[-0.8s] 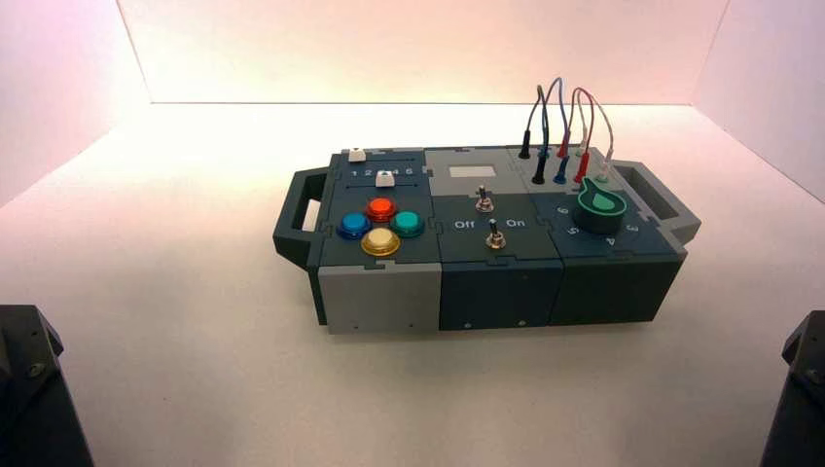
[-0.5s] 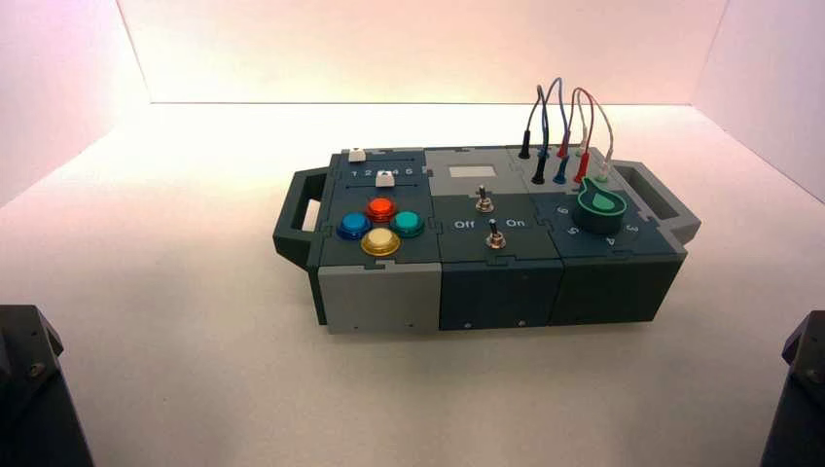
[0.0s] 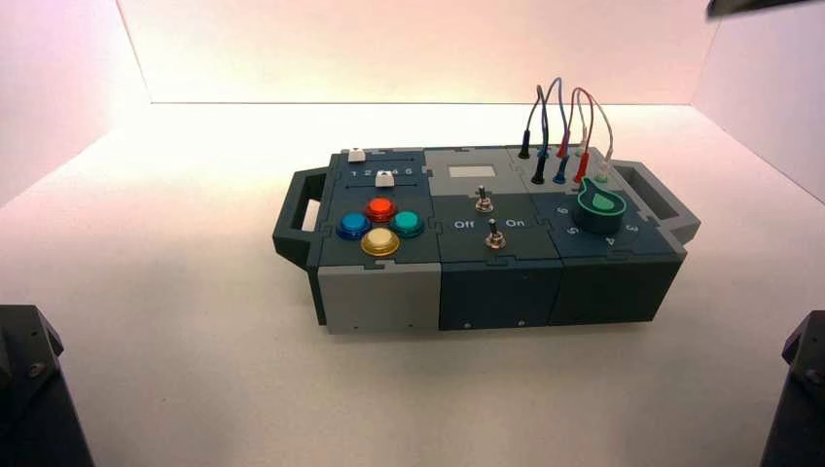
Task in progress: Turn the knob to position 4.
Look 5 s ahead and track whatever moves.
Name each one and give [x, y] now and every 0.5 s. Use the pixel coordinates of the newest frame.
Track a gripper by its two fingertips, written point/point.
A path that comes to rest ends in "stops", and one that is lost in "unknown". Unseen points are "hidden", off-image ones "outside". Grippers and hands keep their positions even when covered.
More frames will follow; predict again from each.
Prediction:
robot's left gripper: outside [153, 22]/[153, 22] [159, 26]/[159, 26] [159, 27]/[159, 27] [158, 25]/[158, 25] [156, 22]/[156, 22] [150, 7]/[150, 7] [149, 5]/[149, 5] stops
robot's right gripper: outside [638, 91]/[638, 91] [624, 134]/[624, 134] [601, 144]/[601, 144] [581, 162]/[581, 162] [570, 169]/[570, 169] [583, 171]/[583, 171] [598, 166]/[598, 166] [606, 174]/[606, 174] [621, 176]/[621, 176] [638, 185]/[638, 185]

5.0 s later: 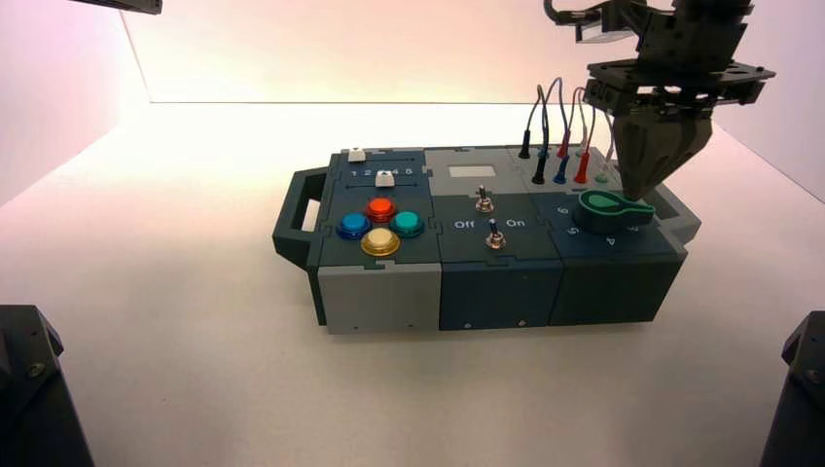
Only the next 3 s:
robot's right gripper: [638, 185]/[638, 185] [647, 188]/[647, 188] [649, 195]/[649, 195] [641, 200]/[641, 200] [648, 214]/[648, 214] [648, 218]/[648, 218] [642, 219]/[642, 219]

